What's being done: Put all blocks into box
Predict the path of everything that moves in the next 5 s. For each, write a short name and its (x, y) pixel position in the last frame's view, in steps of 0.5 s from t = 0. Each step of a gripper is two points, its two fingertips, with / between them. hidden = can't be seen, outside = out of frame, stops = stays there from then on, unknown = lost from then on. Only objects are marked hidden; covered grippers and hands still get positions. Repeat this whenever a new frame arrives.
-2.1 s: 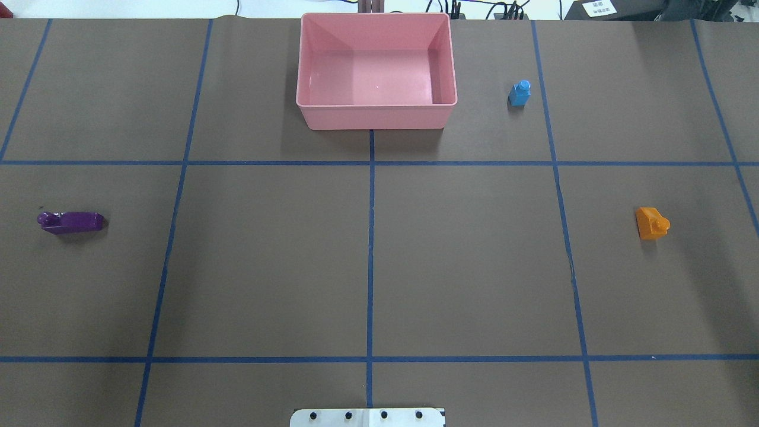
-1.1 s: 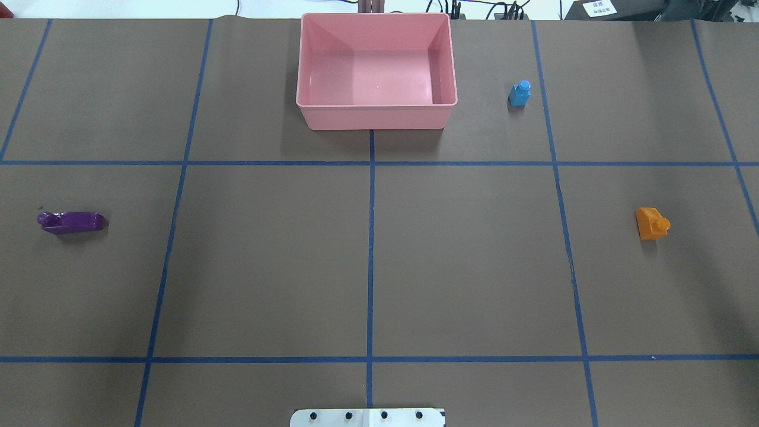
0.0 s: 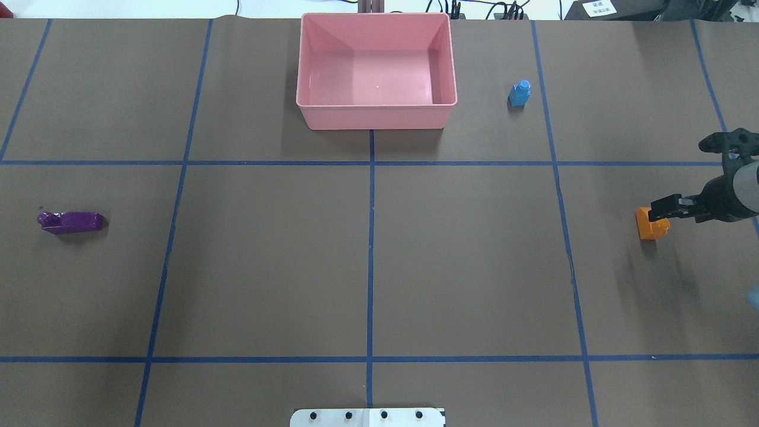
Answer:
orange block: (652, 223) (652, 223) (652, 223) (617, 174) (573, 114) (526, 82) (478, 53) (440, 53) (415, 89) stops
robot's left gripper: outside outside outside outside outside outside outside outside outside outside outside/(14, 196)
robot's right gripper: (647, 220)/(691, 221) (640, 229)/(681, 230) (644, 228)/(660, 229) (632, 201)/(647, 201) (566, 119)/(583, 121) (480, 48)/(497, 50) (434, 43)/(450, 44) (416, 51)/(451, 53) (417, 32)/(461, 36) (462, 22)/(509, 29) (568, 70)/(619, 70)

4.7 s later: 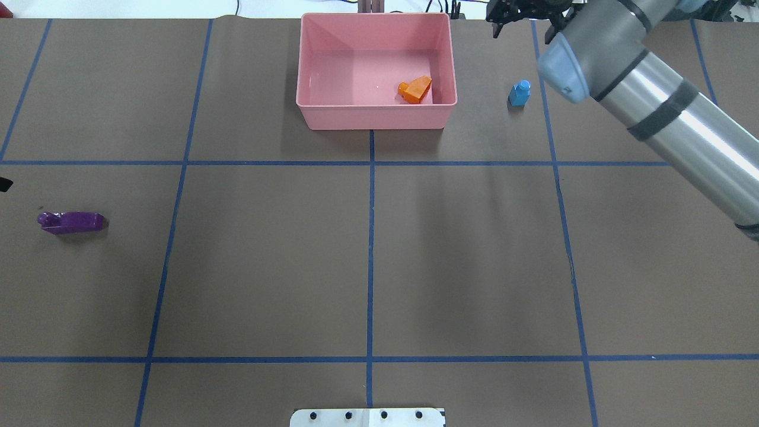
purple block: (71, 222) (71, 222) (71, 222) (71, 222) (71, 223) (72, 223) (93, 200) (148, 148) (218, 89) (281, 49) (313, 45)
robot's left gripper: outside outside/(11, 204) (11, 190)/(18, 230) (34, 201)/(38, 240) (48, 199)/(52, 235) (51, 212)/(53, 226) (67, 192)/(77, 202) (131, 144)/(145, 146) (206, 77)/(223, 77) (266, 37)/(283, 35) (313, 50)/(330, 49)
robot's right gripper: (494, 33)/(542, 39) (596, 89)/(648, 86) (640, 124)/(694, 119) (657, 141)/(711, 135) (656, 141)/(710, 135) (655, 139)/(709, 134) (649, 137)/(701, 131) (626, 119)/(675, 114) (597, 95)/(642, 90) (576, 77)/(621, 73) (568, 77)/(610, 73)

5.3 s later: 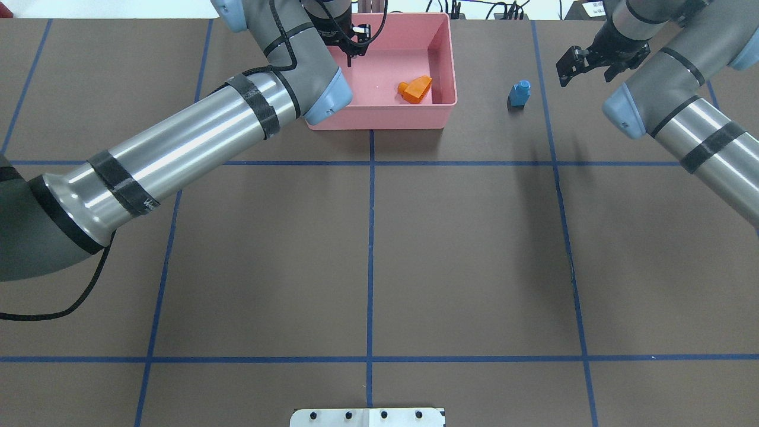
small blue block: (519, 94) (519, 94) (519, 94) (518, 94) (518, 87) (524, 45) (493, 41) (452, 47) (432, 78) (429, 102) (429, 102)
robot's left gripper: (314, 55)/(340, 56) (299, 57)/(343, 60) (297, 59)/(342, 62) (299, 63)/(343, 66) (299, 65)/(343, 68) (280, 72)/(324, 74) (227, 67)/(275, 77) (183, 65)/(230, 81) (182, 67)/(229, 83) (178, 69)/(225, 85) (123, 100)/(171, 116)
robot's right gripper: (562, 82)/(604, 78) (543, 77)/(585, 72) (511, 81)/(550, 78) (499, 88)/(534, 85) (508, 88)/(522, 87) (516, 45)/(531, 46) (476, 7)/(492, 10) (431, 36)/(447, 39) (420, 52)/(442, 56) (418, 39)/(462, 47) (462, 51)/(509, 55)

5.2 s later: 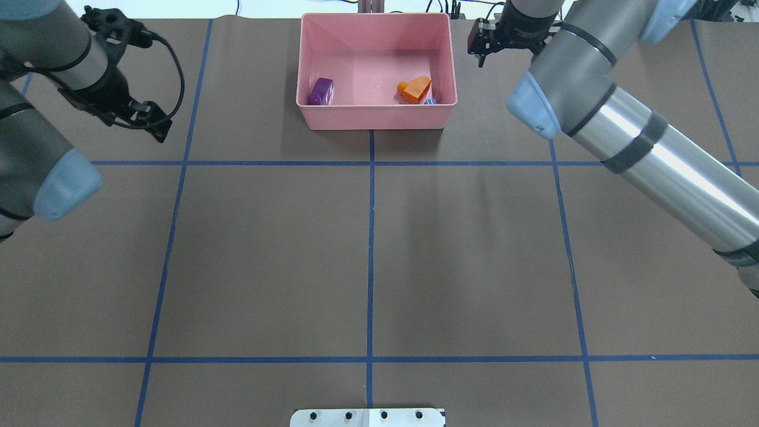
robot's left gripper: (88, 122)/(137, 139) (14, 173)/(64, 192) (12, 223)/(52, 250) (15, 304)/(41, 340) outside/(3, 420) outside outside outside outside outside outside
robot's right gripper: (494, 71)/(543, 73) (584, 122)/(635, 120) (630, 152)/(684, 148) (649, 166)/(705, 162) stops

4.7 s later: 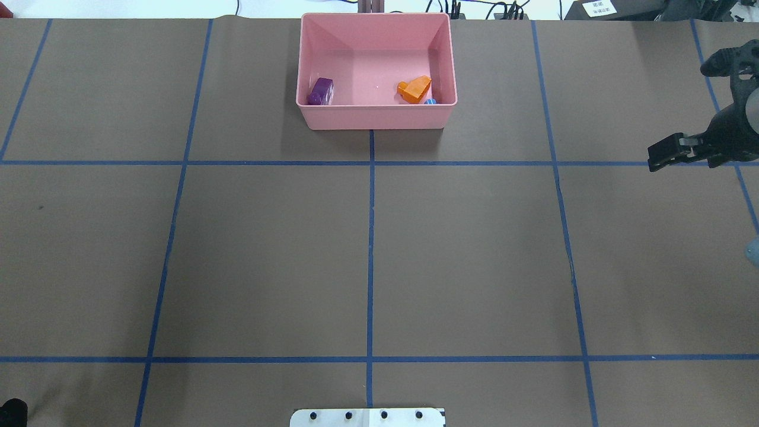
long blue block: hidden hidden hidden hidden (76, 421) (92, 402) (115, 367) (178, 287) (238, 197) (297, 105) hidden
robot's left gripper: outside outside outside outside outside outside (88, 383)/(101, 394) (147, 315)/(163, 322) (215, 229)/(234, 233) (277, 132)/(296, 134) (317, 84)/(336, 85)
robot's right gripper: (651, 166)/(707, 163) (652, 165)/(708, 161) (652, 165)/(708, 161) (652, 164)/(708, 161) (652, 165)/(708, 162) (671, 169)/(727, 165) (715, 180)/outside outside outside outside outside

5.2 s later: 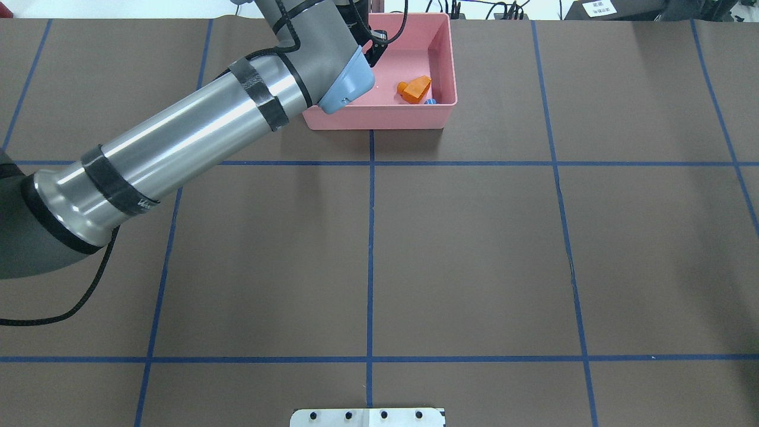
robot's left gripper: (329, 74)/(347, 74) (338, 70)/(355, 69) (338, 68)/(373, 66) (305, 66)/(352, 71) (197, 76)/(241, 91) (127, 73)/(168, 94) (120, 72)/(161, 94) (120, 72)/(161, 94) (120, 72)/(161, 94) (112, 77)/(154, 99) (49, 67)/(95, 87)
robot's right gripper: outside outside outside outside outside outside outside outside outside outside (733, 259)/(748, 255)

